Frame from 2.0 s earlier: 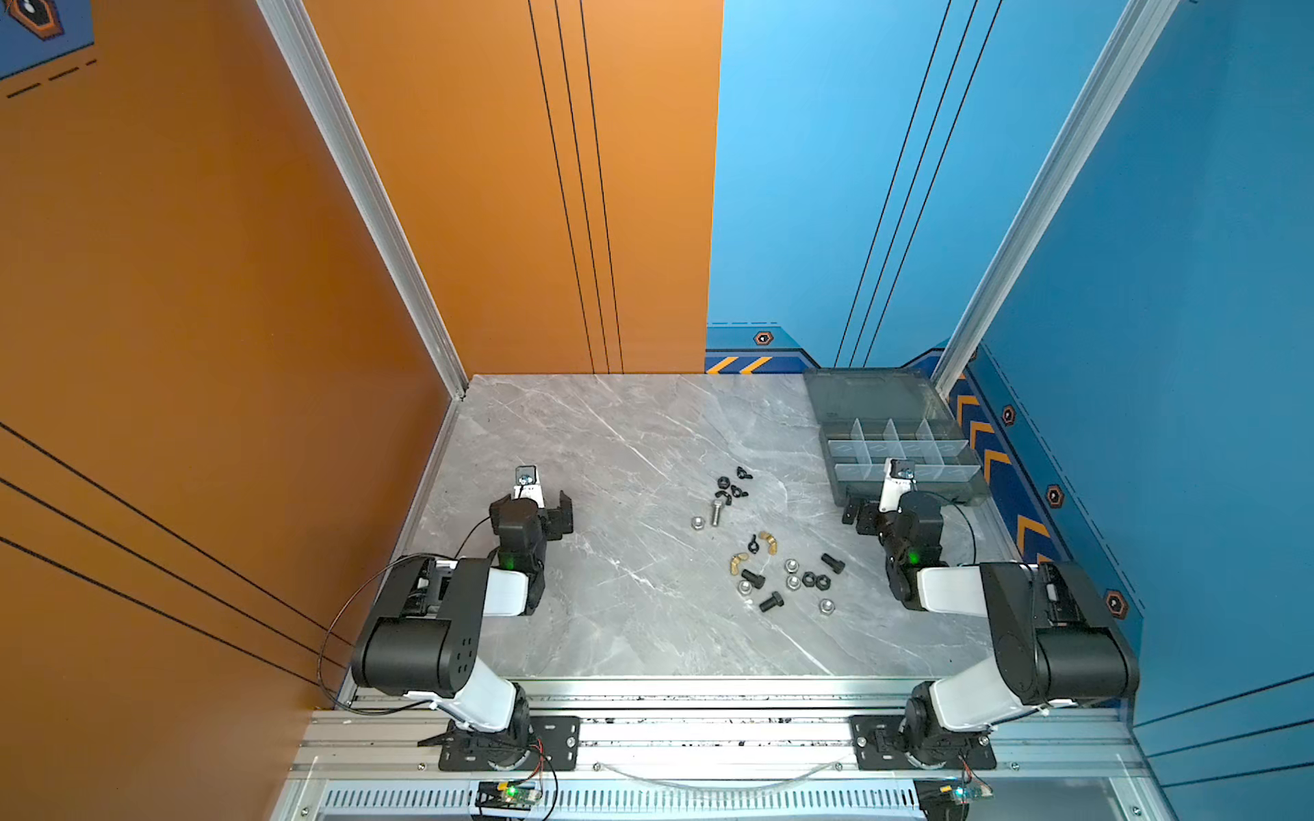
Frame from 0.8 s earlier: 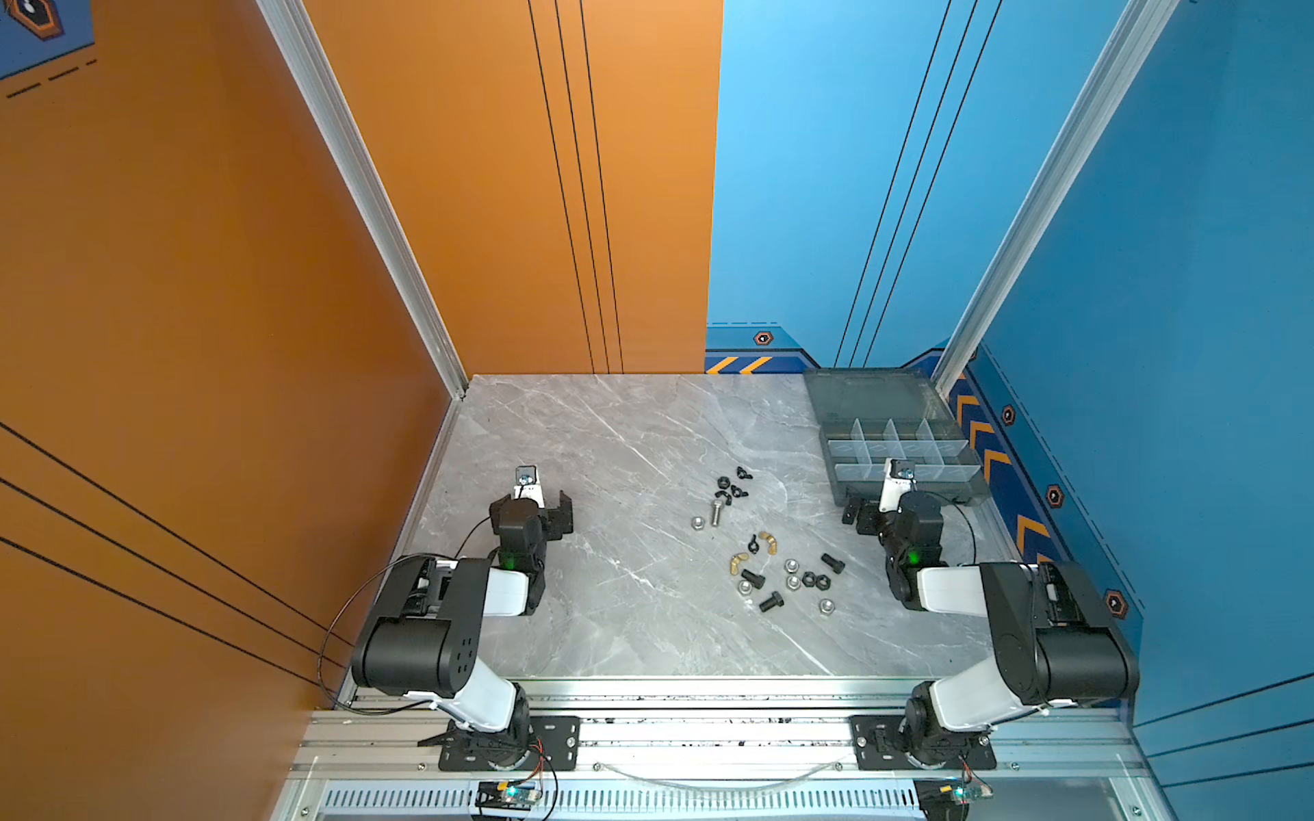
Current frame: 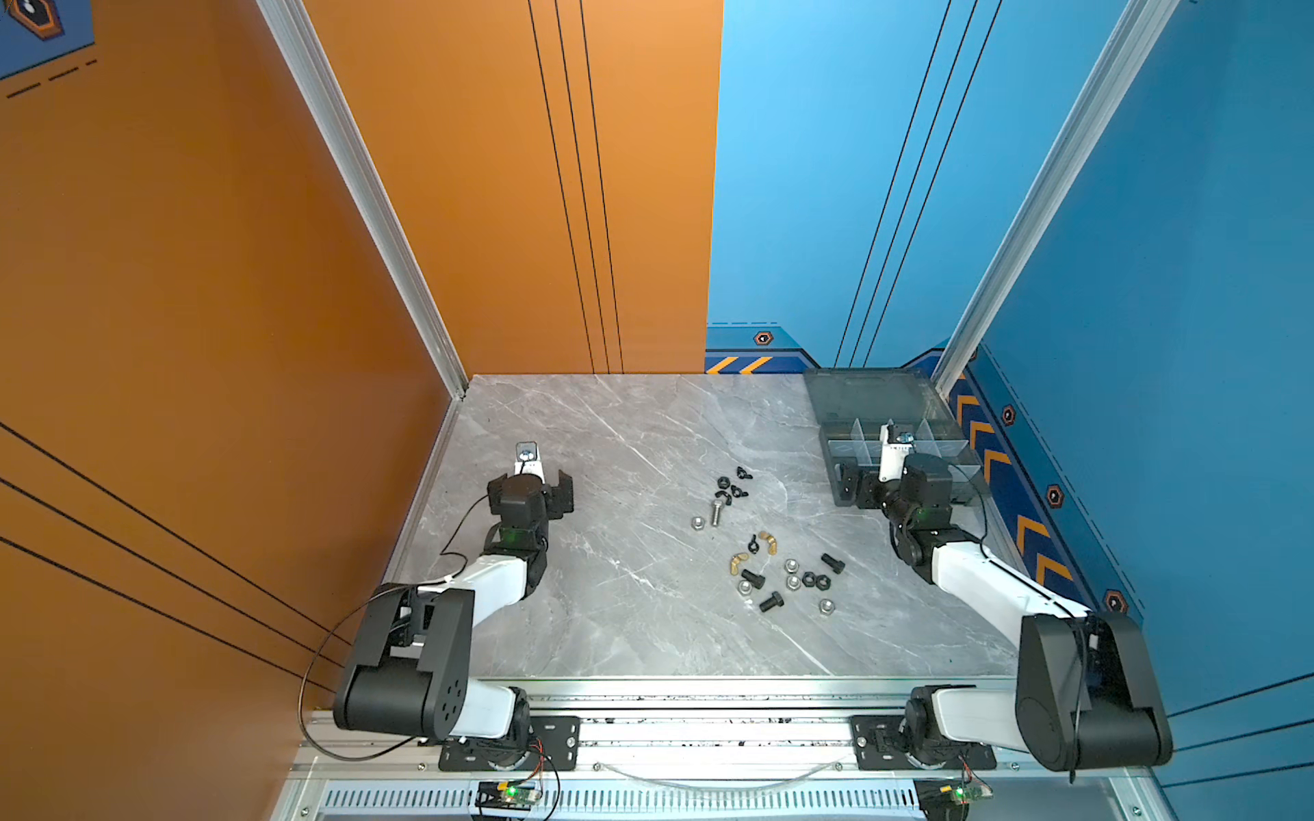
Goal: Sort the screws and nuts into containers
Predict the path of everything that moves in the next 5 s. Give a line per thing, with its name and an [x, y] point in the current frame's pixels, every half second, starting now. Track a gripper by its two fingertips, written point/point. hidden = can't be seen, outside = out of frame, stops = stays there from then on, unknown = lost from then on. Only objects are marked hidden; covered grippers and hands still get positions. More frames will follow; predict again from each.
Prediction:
robot's left gripper: [509, 477]/[560, 474] [561, 462]/[611, 460] [589, 493]/[634, 482] [615, 510]/[657, 499] [629, 512]/[668, 498] [630, 513]/[669, 498] [635, 513]/[671, 498] stops
robot's right gripper: [842, 465]/[891, 466] [788, 500]/[830, 488] [762, 537]/[799, 519] [762, 543]/[787, 527] [763, 544]/[781, 532] [764, 541]/[777, 533] [766, 543]/[776, 537] [768, 545]/[776, 540] [774, 540]/[779, 538] [823, 464]/[828, 464] [853, 444]/[858, 445]

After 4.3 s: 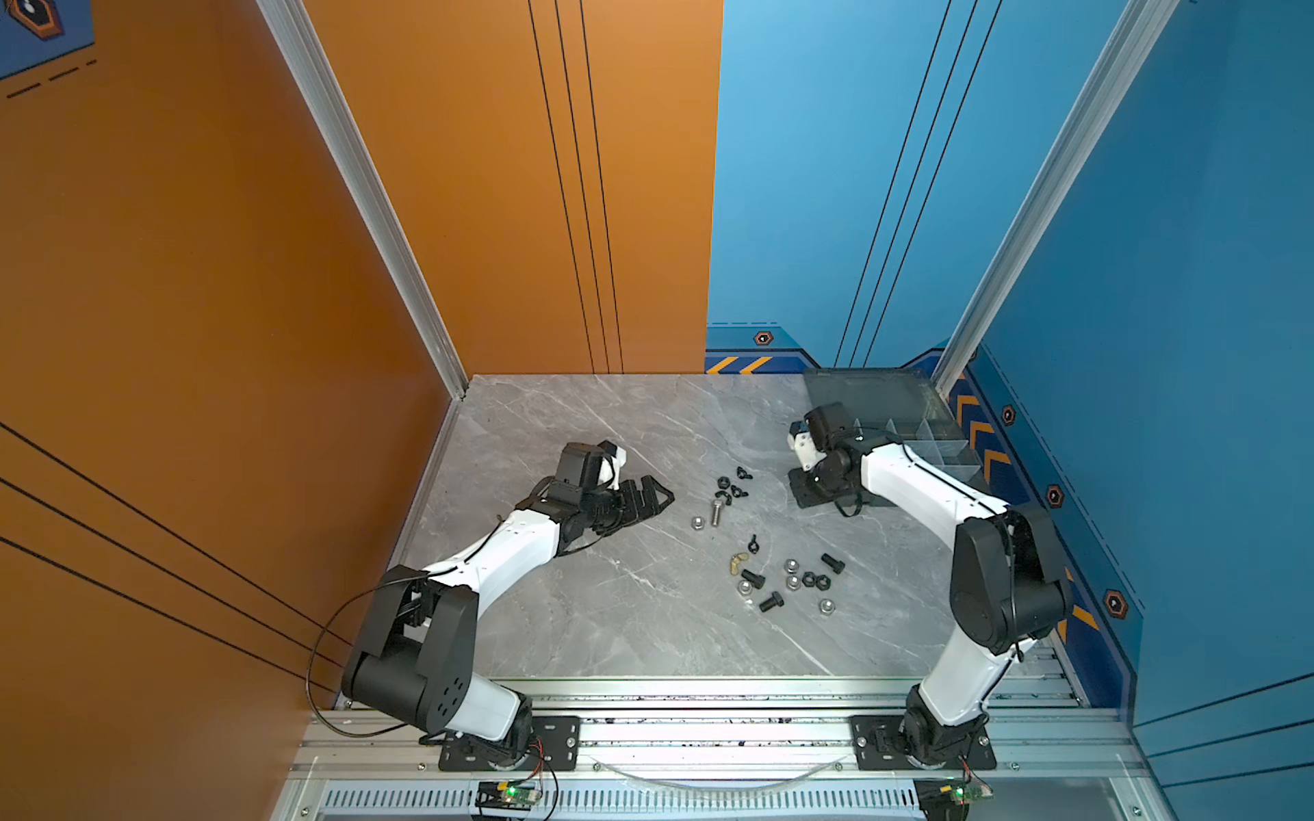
robot's right gripper: [798, 496]/[803, 495] [852, 440]/[857, 440] [850, 450]/[855, 451] [844, 444]/[862, 447] [784, 483]/[803, 482] [745, 546]/[766, 543] [730, 543]/[753, 549] [727, 546]/[749, 556] [720, 553]/[741, 562] stops

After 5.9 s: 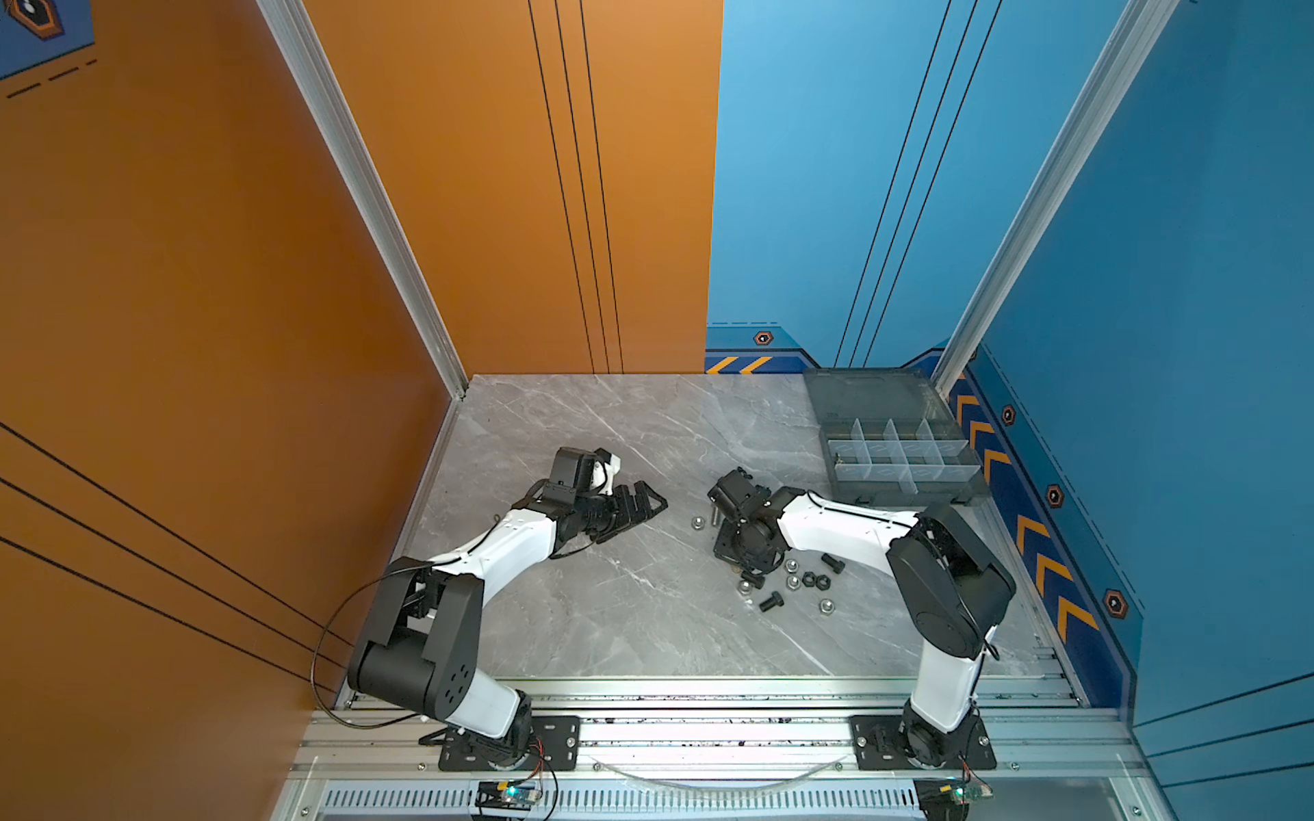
brass wing nut: [735, 562] hidden hidden hidden hidden [844, 458] [844, 458] hidden hidden [844, 458] [844, 458]
robot's right gripper: [731, 558]/[735, 560] [725, 540]/[730, 542] [803, 457]/[807, 459] [858, 436]/[861, 439] [853, 440]/[857, 443] [849, 439]/[858, 446] [845, 426]/[857, 435] [774, 490]/[790, 494] [755, 532]/[771, 536] [750, 535]/[762, 538] [748, 530]/[757, 532]

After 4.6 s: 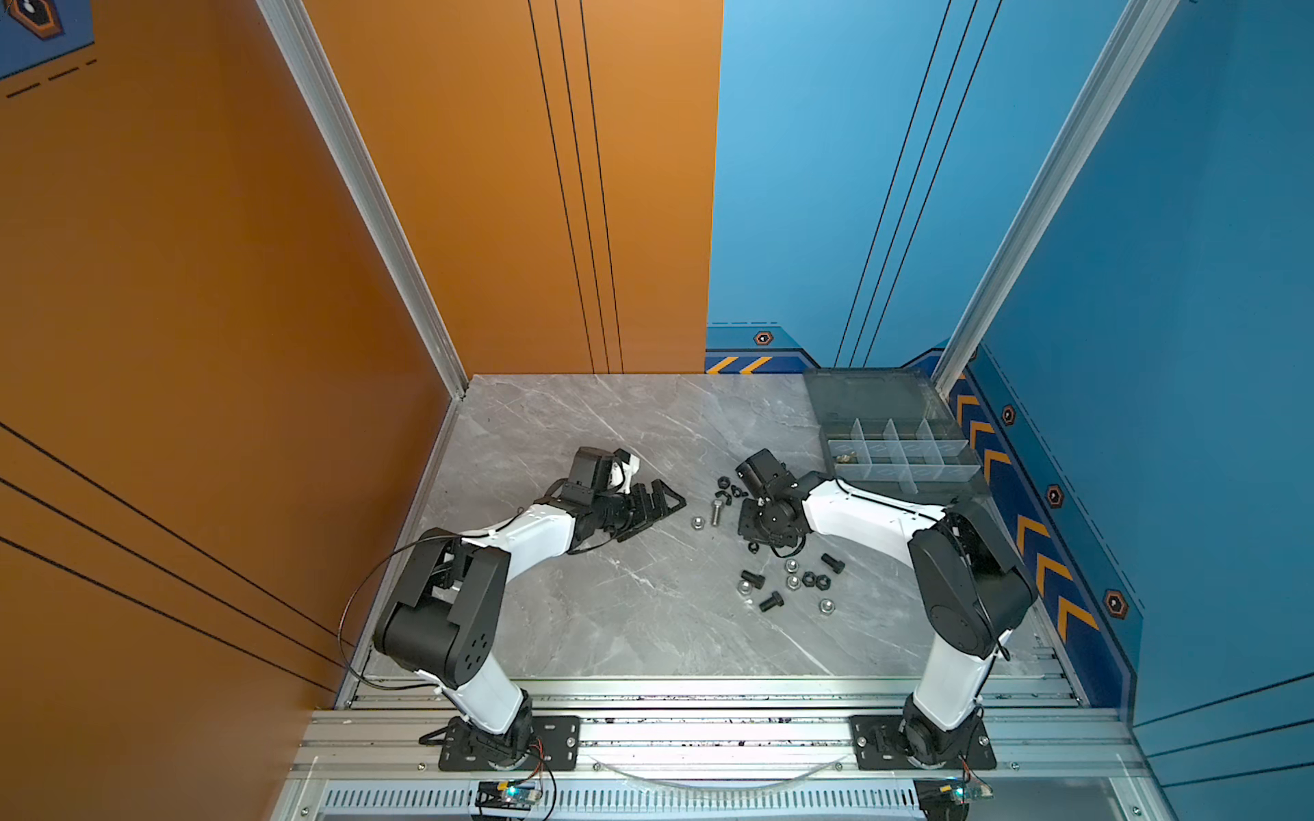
black wing nut: [753, 544] [753, 544] [753, 544] [753, 544] [753, 544] [771, 528] [814, 489] [857, 450] [883, 433] [883, 447] [883, 458]
robot's right gripper: [749, 532]/[761, 535] [748, 531]/[757, 533] [749, 532]/[756, 533] [751, 536]/[757, 537] [752, 534]/[755, 535] [753, 534]/[755, 534] [770, 503]/[772, 503] [846, 428]/[847, 429] [891, 429]/[893, 430] [890, 441]/[892, 442] [885, 445]/[895, 452]

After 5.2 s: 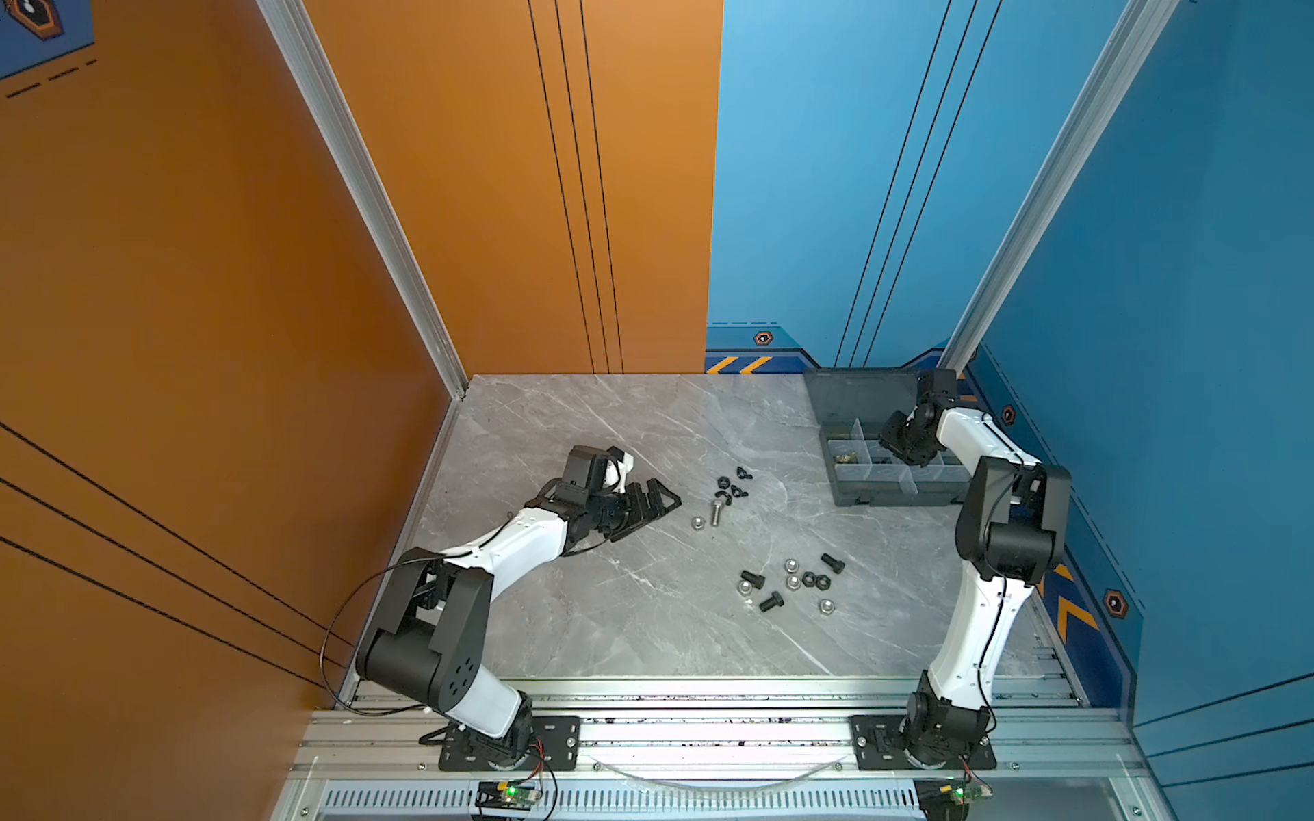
robot's right gripper: [884, 444]/[895, 452] [878, 430]/[891, 438] [779, 454]/[794, 458] [737, 479]/[751, 475] [729, 494]/[739, 486] [724, 502]/[733, 495] [725, 502]/[733, 496] [724, 500]/[729, 495] stops

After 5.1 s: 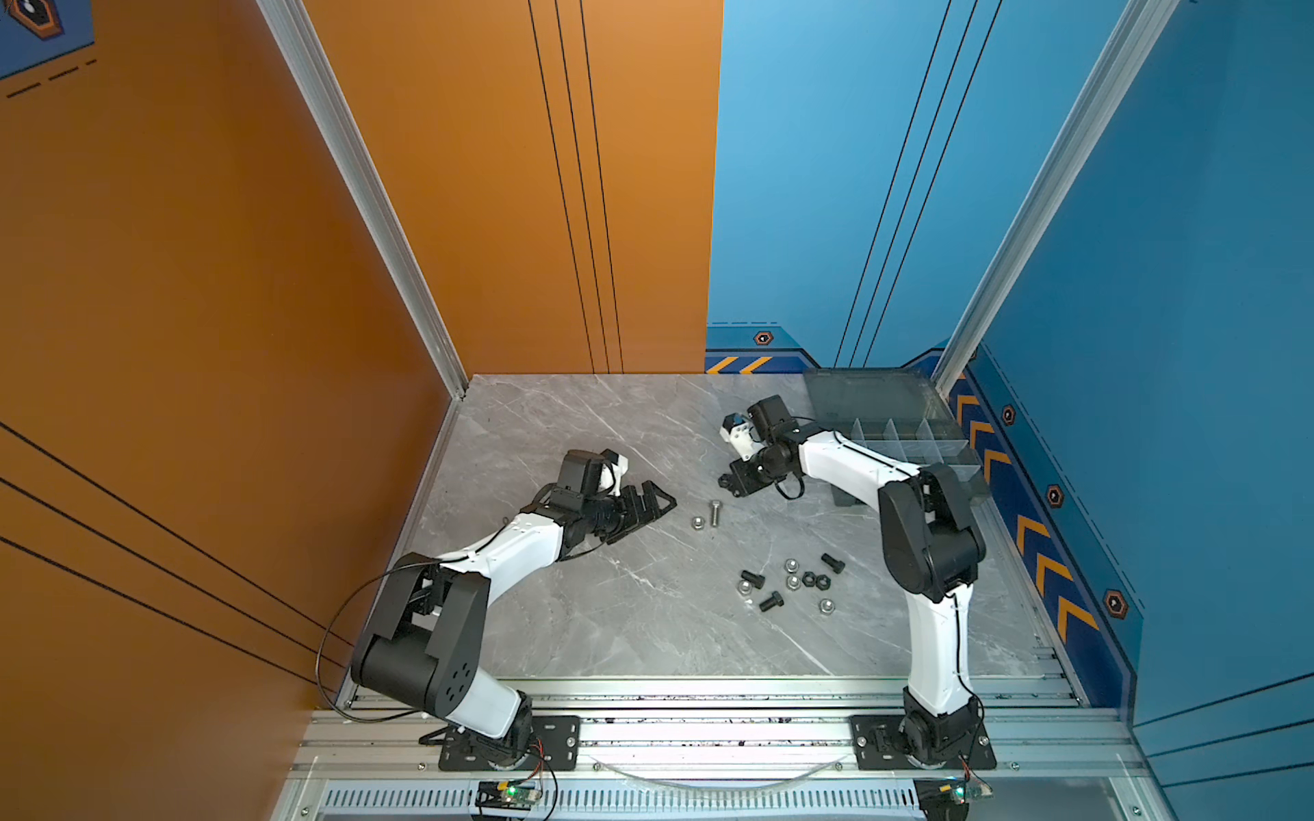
black wing nut: [723, 482] [793, 444] [859, 440] [885, 447] [885, 454] hidden hidden hidden hidden hidden hidden
robot's right gripper: [734, 483]/[735, 483] [798, 446]/[799, 446] [864, 441]/[865, 442] [890, 446]/[892, 447] [888, 451]/[889, 452] [881, 447]/[894, 452] [812, 440]/[828, 442] [751, 473]/[763, 469] [744, 483]/[755, 478] [733, 491]/[742, 487] [732, 492]/[740, 488]

